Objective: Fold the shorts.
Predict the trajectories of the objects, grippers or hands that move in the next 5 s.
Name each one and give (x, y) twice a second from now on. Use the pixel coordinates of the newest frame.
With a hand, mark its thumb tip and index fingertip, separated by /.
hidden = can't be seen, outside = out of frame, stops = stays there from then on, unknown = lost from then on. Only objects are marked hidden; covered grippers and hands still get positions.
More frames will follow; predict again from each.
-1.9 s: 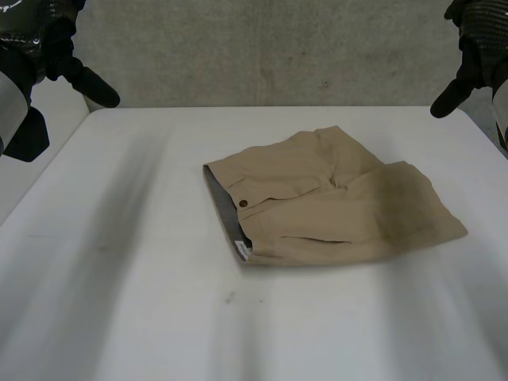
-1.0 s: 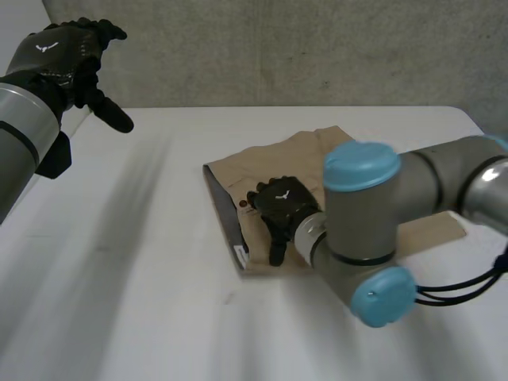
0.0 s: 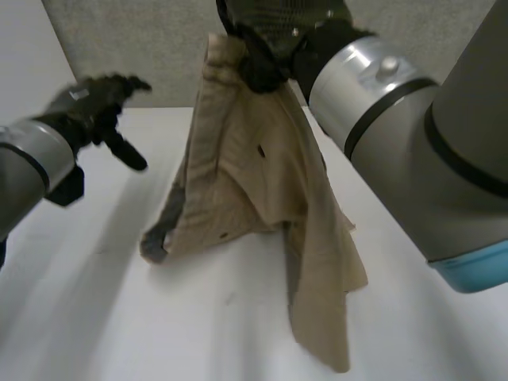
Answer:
khaki shorts: (264, 194) (269, 214) (257, 247) (137, 76) (216, 165) (270, 232) (270, 230) (275, 219) (297, 205) (305, 204) (303, 177)
left robot hand: (143, 166)/(149, 87) (161, 257)/(176, 180) (145, 223)/(148, 190) (209, 93)/(225, 66) (311, 194)/(349, 120) (254, 191)/(279, 102) (169, 196)/(184, 132) (166, 204)/(181, 139) (178, 215)/(196, 156) (193, 198)/(205, 165) (158, 115)/(166, 95)
right robot hand: (254, 84)/(237, 49) (257, 121)/(237, 80) (278, 180)/(251, 99) (389, 183)/(377, 104) (414, 183)/(405, 108) (389, 217)/(370, 139) (288, 329)/(239, 245) (285, 287)/(254, 244) (347, 219)/(322, 169) (362, 210)/(339, 159) (405, 140)/(388, 104)

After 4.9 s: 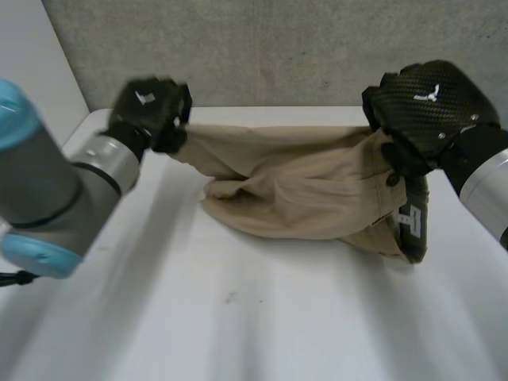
khaki shorts: (311, 185) (271, 147) (279, 254) (279, 259) (279, 264) (279, 266) (278, 263) (272, 257) (268, 256) stops
left robot hand: (181, 143)/(187, 119) (67, 2)/(86, 0) (198, 138)/(205, 113) (200, 217)/(211, 187) (202, 297)/(217, 262) (209, 332)/(228, 282) (204, 317)/(218, 277) (174, 291)/(181, 267) (157, 287)/(164, 264) (157, 291)/(165, 268) (156, 291)/(163, 268)
right robot hand: (395, 167)/(374, 129) (446, 36)/(444, 4) (360, 177)/(344, 141) (374, 221)/(356, 182) (387, 266)/(367, 223) (395, 282)/(375, 238) (397, 282)/(377, 238) (385, 281)/(366, 237) (359, 271)/(340, 233) (328, 287)/(311, 252) (315, 287)/(295, 250)

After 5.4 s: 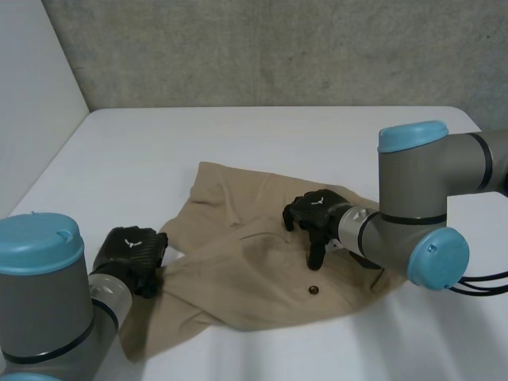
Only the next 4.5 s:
khaki shorts: (268, 255) (264, 153) (265, 92) (280, 175) (294, 216) (294, 217) (291, 214) (288, 209) (286, 206) (285, 203)
left robot hand: (155, 291)/(162, 268) (137, 129)/(147, 119) (136, 45)/(147, 39) (178, 218)/(189, 189) (184, 296)/(200, 259) (178, 294)/(193, 259) (180, 296)/(197, 246) (178, 297)/(197, 231) (160, 272)/(174, 223) (142, 247)/(152, 214)
right robot hand: (314, 266)/(289, 228) (358, 118)/(338, 101) (389, 45)/(372, 37) (377, 202)/(358, 164) (382, 253)/(364, 202) (390, 281)/(370, 232) (383, 284)/(361, 242) (396, 259)/(377, 225) (399, 258)/(380, 225) (402, 257)/(383, 225)

